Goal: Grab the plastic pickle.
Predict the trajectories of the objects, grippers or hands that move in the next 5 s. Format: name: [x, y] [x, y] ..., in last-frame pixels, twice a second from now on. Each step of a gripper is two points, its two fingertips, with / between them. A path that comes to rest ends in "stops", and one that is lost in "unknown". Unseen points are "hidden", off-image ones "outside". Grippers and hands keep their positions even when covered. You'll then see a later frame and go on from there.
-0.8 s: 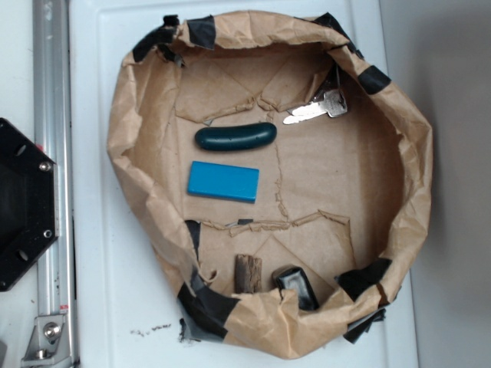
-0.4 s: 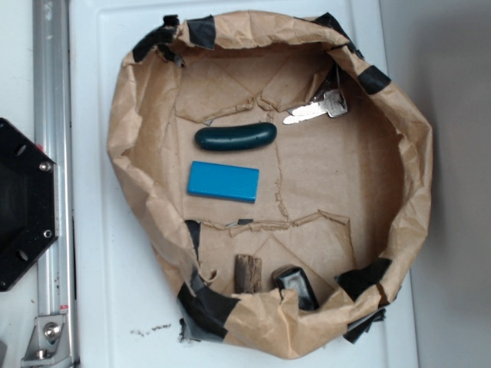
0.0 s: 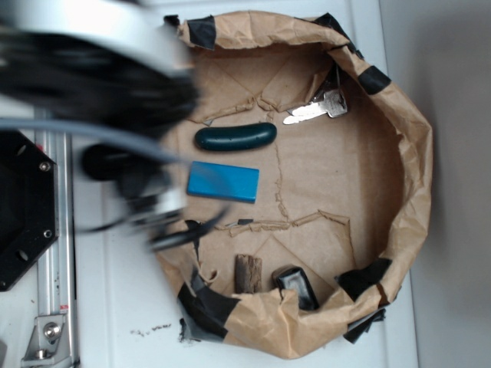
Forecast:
green plastic pickle: [236, 136] hidden [236, 141] [208, 141] [194, 139] [200, 137] [206, 135] [211, 132] [215, 128] [219, 123] [213, 115]
blue rectangular block: [222, 182] [222, 182] [222, 182] [203, 180] [193, 178] [197, 175] [200, 172] [202, 170] [194, 167] [186, 164] [192, 165]
robot's right gripper: [143, 102]/[166, 194] [269, 107]/[288, 173] [266, 110]/[281, 164] [266, 118]/[274, 153] [244, 96]/[258, 141] [215, 71]/[235, 138] [205, 78]/[221, 143] [217, 74]/[233, 136] [227, 69]/[241, 132] [229, 74]/[241, 135] [230, 72]/[251, 121]

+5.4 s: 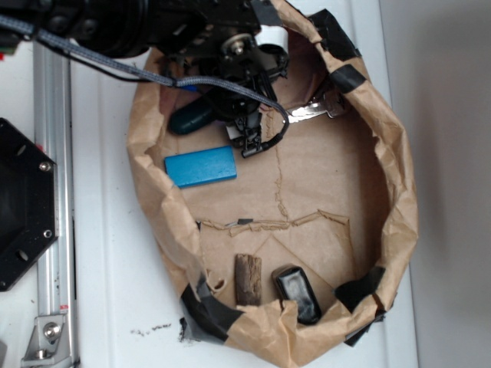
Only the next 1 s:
green plastic pickle: [206, 108] [187, 131] [170, 155]
blue rectangular block: [200, 166] [204, 181] [208, 195]
robot's right gripper: [231, 78]/[247, 116] [217, 80]/[231, 121] [212, 129]/[240, 174]

